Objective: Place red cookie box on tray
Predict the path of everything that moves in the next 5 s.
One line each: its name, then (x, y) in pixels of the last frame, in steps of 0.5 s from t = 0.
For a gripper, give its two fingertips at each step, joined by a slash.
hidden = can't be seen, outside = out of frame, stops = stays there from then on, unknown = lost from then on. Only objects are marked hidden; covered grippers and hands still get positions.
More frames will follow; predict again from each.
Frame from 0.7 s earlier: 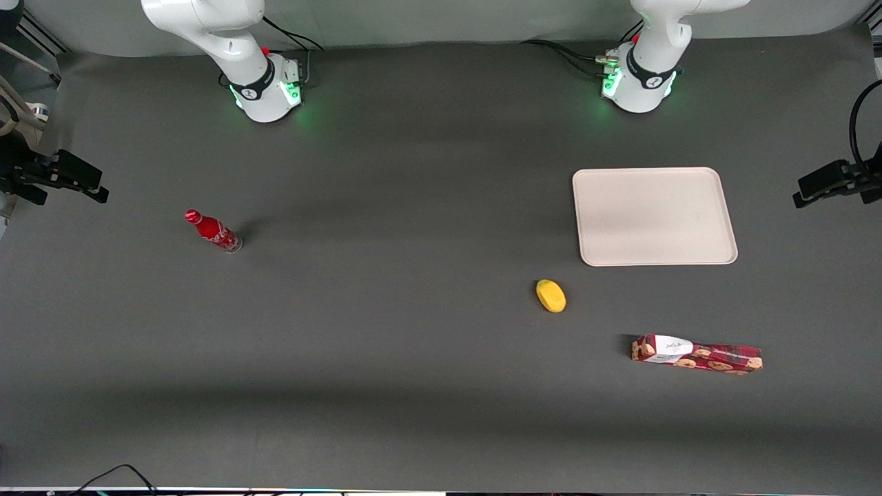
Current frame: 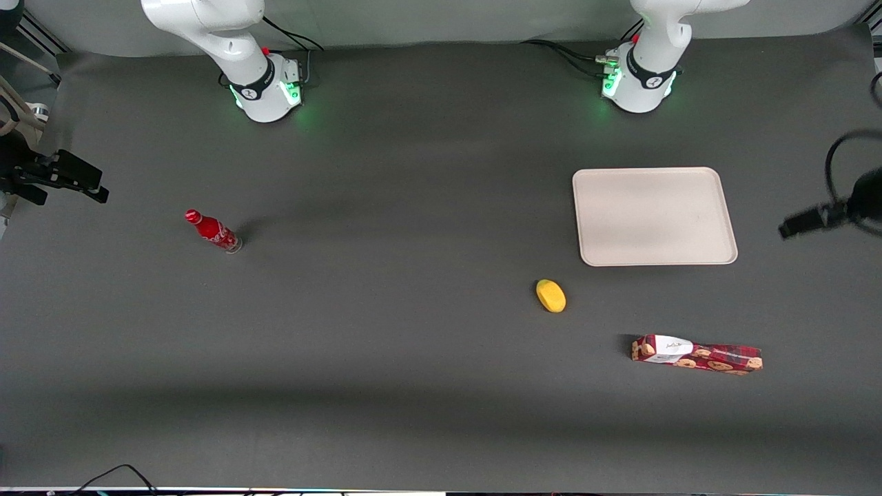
red cookie box: (696, 354) (696, 354) (696, 354) (695, 354) (703, 332) (723, 285) (735, 244) (728, 222) (722, 204) stops
right gripper: (780, 227)/(783, 237) (751, 270)/(752, 289) (722, 313)/(721, 342) (704, 340)/(702, 371) (711, 322)/(708, 345) (729, 278)/(722, 295) (740, 239)/(731, 251) (730, 213)/(723, 224) (724, 193)/(719, 204) (735, 196)/(733, 209) (745, 199)/(747, 215)

